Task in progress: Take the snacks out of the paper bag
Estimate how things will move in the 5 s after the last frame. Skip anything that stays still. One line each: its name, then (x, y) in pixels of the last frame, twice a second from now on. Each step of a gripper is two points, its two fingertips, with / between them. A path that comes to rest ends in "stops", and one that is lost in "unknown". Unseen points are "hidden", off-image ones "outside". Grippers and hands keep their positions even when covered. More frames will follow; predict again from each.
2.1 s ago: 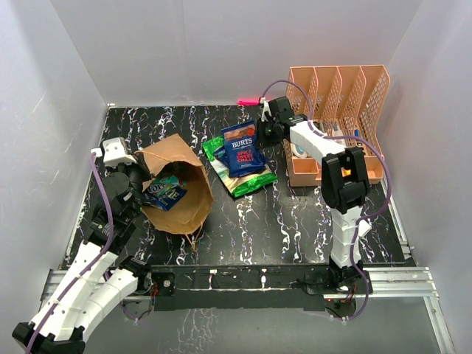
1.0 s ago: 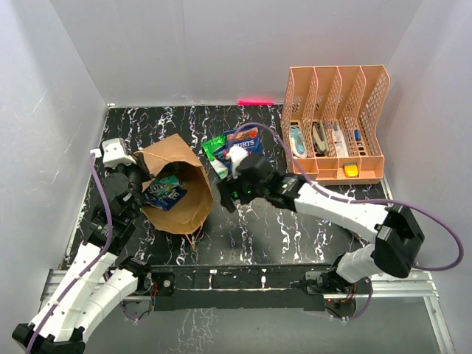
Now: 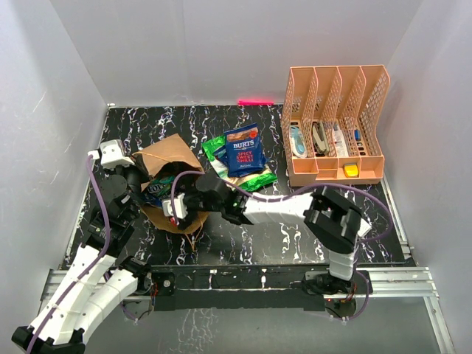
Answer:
teal Fox's candy bag: (160, 188) hidden hidden (169, 193) (197, 199) (235, 200) (245, 184) (239, 155) (241, 132) (243, 143) (244, 143)
robot's right gripper: (174, 210)/(169, 184) (167, 197)/(162, 178) (164, 187)/(163, 184) (171, 193)/(170, 189) (208, 197)/(208, 193) (245, 200)/(246, 197) (252, 186)/(254, 184) (243, 154)/(246, 153) (247, 132)/(250, 133) (254, 146)/(257, 147) (254, 152)/(267, 153)

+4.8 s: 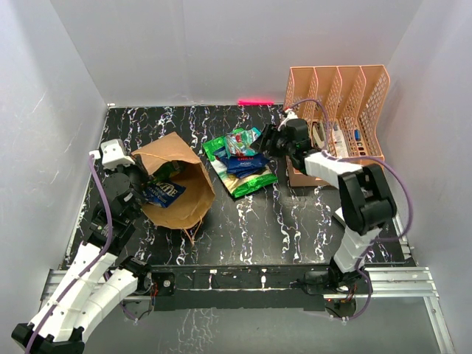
navy Kettle crisp bag: (163, 192) (163, 192) (162, 194) (162, 196) hidden hidden hidden hidden (155, 200) (173, 203) (216, 182)
robot's left gripper: (136, 154)/(137, 154) (137, 154)/(138, 154) (138, 156)/(138, 156) (151, 167)/(151, 167) (154, 167)/(155, 167) (154, 167)/(154, 167) (154, 167)/(154, 167) (151, 166)/(151, 166) (148, 167)/(148, 167) stops
robot's right gripper: (252, 145)/(264, 148) (249, 186)/(264, 184) (210, 229)/(217, 209) (186, 231)/(181, 210) (169, 219)/(167, 203) (144, 212)/(149, 192) (145, 199)/(148, 192) (152, 199)/(152, 198) (161, 201)/(161, 199) (177, 209)/(177, 207) (230, 200)/(231, 199)

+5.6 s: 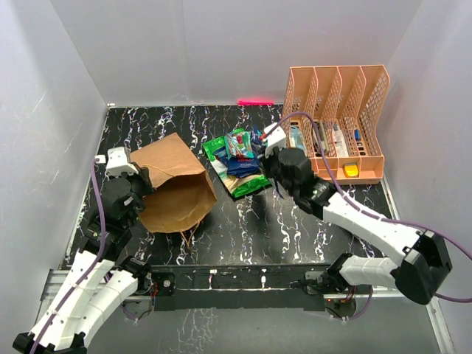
brown paper bag: (173, 184) (173, 184) (173, 184) (173, 184) (173, 184) (171, 184) (169, 183) (167, 183) (164, 181) stops
navy Kettle crisp bag: (264, 159) (237, 150) (253, 161) (252, 164) stops
robot's left gripper: (145, 167)/(145, 167) (145, 167)/(145, 167) (145, 167)/(145, 167) (145, 167)/(145, 167) (145, 167)/(145, 167) (145, 167)/(145, 167) (141, 168)/(142, 168) (142, 168)/(142, 168) (152, 168)/(152, 168) (167, 169)/(167, 169) (156, 168)/(157, 168)
robot's right gripper: (260, 155)/(261, 154) (240, 139)/(241, 138) (260, 153)/(261, 152) (255, 150)/(271, 146) (233, 199)/(248, 185) (192, 229)/(197, 201) (178, 217)/(171, 195) (165, 202)/(158, 182) (152, 188)/(146, 169) (144, 180)/(141, 167) (149, 178)/(149, 176)

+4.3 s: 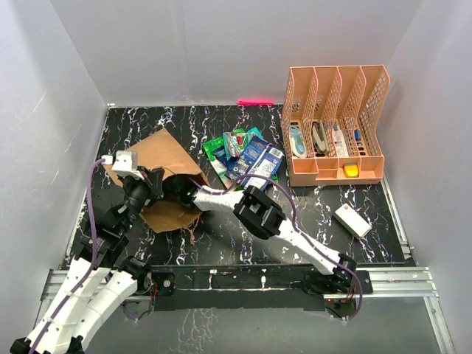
brown paper bag: (160, 178) (160, 178) (167, 183) stops
small green snack pouch: hidden hidden hidden (170, 207) (170, 214) (194, 201) (225, 183) (256, 164) (256, 157) stops
robot's left gripper: (163, 168)/(163, 168) (165, 168)/(165, 168) (149, 169)/(149, 168) (149, 169)/(149, 169) (149, 169)/(149, 169) (149, 169)/(149, 169) stops
robot's right gripper: (147, 182)/(142, 166) (141, 174)/(141, 168) (165, 187)/(165, 186) (176, 210)/(176, 209) (176, 212)/(176, 211) (189, 214)/(189, 212) (228, 191)/(228, 189) (254, 149)/(255, 148) (243, 156)/(244, 155) (245, 166)/(257, 153) (240, 202)/(249, 187)

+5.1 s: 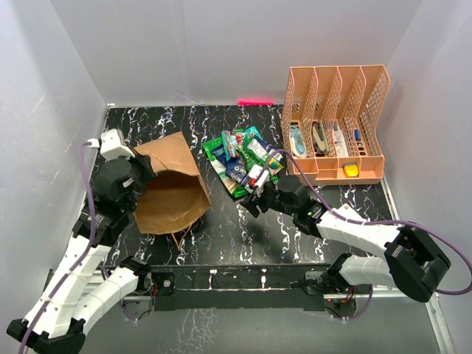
brown paper bag: (169, 184) (170, 190) (172, 196) (173, 200) (171, 199) (169, 198) (171, 196) (172, 194) (173, 193) (173, 194) (170, 194)
robot's left gripper: (146, 156)/(147, 156) (176, 190)/(176, 190) (172, 171)/(172, 171) (173, 175)/(173, 175) (173, 176)/(173, 176) (179, 177)/(180, 177) (186, 181)/(187, 181) (169, 177)/(169, 177) (157, 173)/(158, 173) (155, 168)/(156, 168) (155, 166)/(155, 166)
robot's right gripper: (240, 202)/(249, 187) (241, 204)/(250, 189) (220, 231)/(221, 208) (184, 226)/(178, 207) (175, 210)/(168, 195) (165, 196)/(158, 182) (154, 176)/(150, 162) (166, 176)/(165, 172) (173, 192)/(172, 188) (176, 211)/(175, 207) (181, 207)/(181, 203)

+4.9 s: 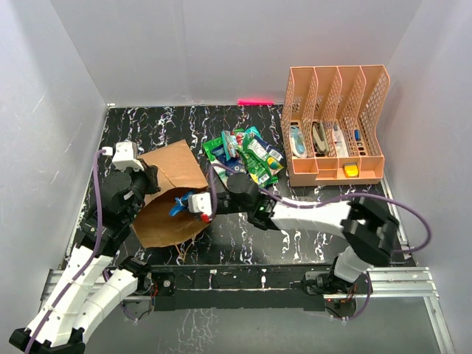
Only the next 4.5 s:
small bright blue snack packet: (182, 203) (201, 204) (220, 204) (240, 205) (252, 205) stops
robot's left gripper: (155, 166)/(155, 166) (154, 167)/(155, 167) (156, 168)/(156, 168) (156, 168)/(156, 168) (156, 168)/(156, 168) (156, 168)/(156, 168) (157, 168)/(157, 167) (157, 168)/(157, 168) (159, 170)/(159, 170) (176, 177)/(176, 177)
robot's right gripper: (178, 209)/(178, 204) (225, 215)/(226, 211) (258, 191)/(261, 189) (248, 193)/(251, 191) (236, 182)/(254, 172) (231, 188)/(251, 175) (201, 224)/(210, 196) (169, 216)/(167, 197) (167, 195)/(163, 178) (156, 181)/(151, 165)

